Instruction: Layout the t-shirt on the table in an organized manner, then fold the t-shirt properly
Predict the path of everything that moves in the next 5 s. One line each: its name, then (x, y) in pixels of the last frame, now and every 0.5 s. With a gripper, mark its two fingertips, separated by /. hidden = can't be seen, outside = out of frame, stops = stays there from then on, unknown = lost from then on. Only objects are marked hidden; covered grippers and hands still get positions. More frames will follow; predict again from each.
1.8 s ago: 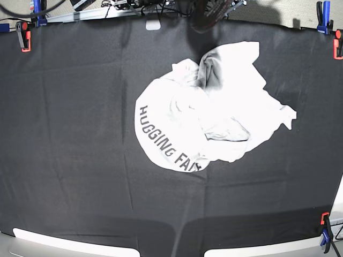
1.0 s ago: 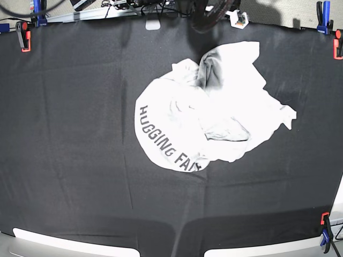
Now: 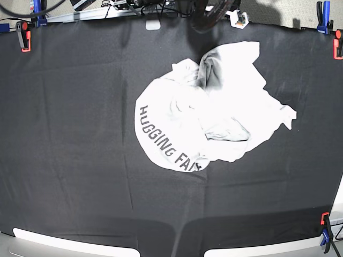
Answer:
robot's left gripper: (218, 51)/(205, 48) (220, 41)/(208, 39) (226, 21)/(213, 18) outside outside outside outside outside outside outside outside

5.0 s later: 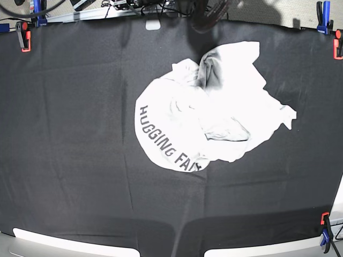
robot's right gripper: outside outside outside outside outside (171, 1)/(162, 2) outside outside outside outside outside

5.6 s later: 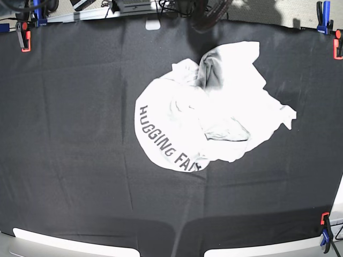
robot's left gripper: outside outside outside outside (289, 15)/(289, 15) (309, 58)/(309, 57) outside outside (338, 120)/(337, 120) (326, 93)/(326, 93) (317, 98)/(317, 98)
robot's right gripper: outside outside outside outside outside (96, 26)/(86, 35) (93, 65)/(82, 72) (93, 66)/(82, 74) (100, 70)/(88, 76) (106, 80)/(95, 87) (157, 84)/(145, 93)

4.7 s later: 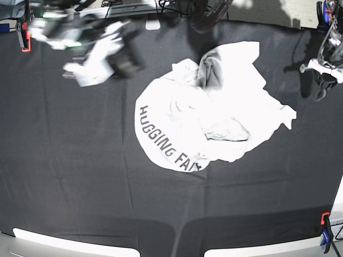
white t-shirt: (209, 109) (209, 109) (209, 109) (209, 109) (209, 109) (209, 109) (209, 109) (204, 108) (174, 99) (125, 82) (122, 80)
robot's left gripper: (317, 98)/(317, 98) (317, 98)/(317, 98) (315, 98)/(315, 98) (315, 98)/(315, 98) (315, 98)/(315, 98) (315, 98)/(315, 98) (315, 98)/(315, 98) (315, 98)/(315, 98) (315, 98)/(315, 98) (299, 100)/(299, 100) (226, 109)/(220, 106)
robot's right gripper: (133, 68)/(122, 77) (170, 87)/(158, 97) (186, 94)/(175, 102) (150, 110)/(150, 110) (64, 117)/(64, 117) (164, 90)/(151, 104) (184, 101)/(172, 113) (154, 113)/(153, 114) (29, 98)/(27, 98) outside outside

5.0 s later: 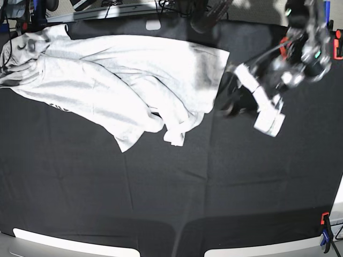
white t-shirt: (122, 80) (122, 80) (122, 80) (121, 80) (121, 80) (121, 80) (122, 80) (122, 79) (121, 75) stops
robot's left gripper: (224, 113)/(218, 110) (195, 122)/(190, 120) (209, 113)/(202, 111) (194, 99)/(188, 97) (194, 105)/(187, 102) (214, 109)/(197, 104) (191, 89)/(175, 86) (193, 79)/(192, 79) (207, 51)/(206, 50) (206, 39)/(205, 38) (206, 39)/(205, 38)
robot's right gripper: outside outside outside outside outside outside outside outside (98, 101)/(84, 108) (154, 100)/(143, 111) (147, 107)/(146, 107)

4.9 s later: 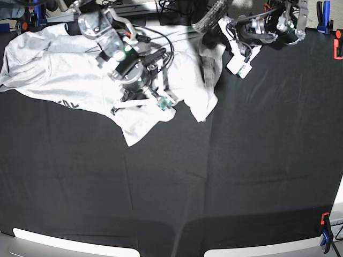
white t-shirt: (119, 72) (117, 77) (111, 70) (111, 68) (112, 68) (114, 67) stops
robot's left gripper: (206, 39)/(205, 39) (212, 38)/(211, 38) (212, 27)/(211, 26) (216, 30)/(204, 23) (240, 47)/(226, 39) (232, 85)/(217, 75) (209, 118)/(196, 111) (185, 116)/(174, 112) (176, 104)/(166, 101) (162, 102)/(162, 101) (162, 102)/(162, 102)
robot's right gripper: (152, 100)/(149, 104) (90, 139)/(89, 140) (17, 141)/(14, 141) outside (21, 136)/(9, 136) (12, 115)/(0, 115) outside outside outside (2, 114)/outside (29, 120)/(22, 115)

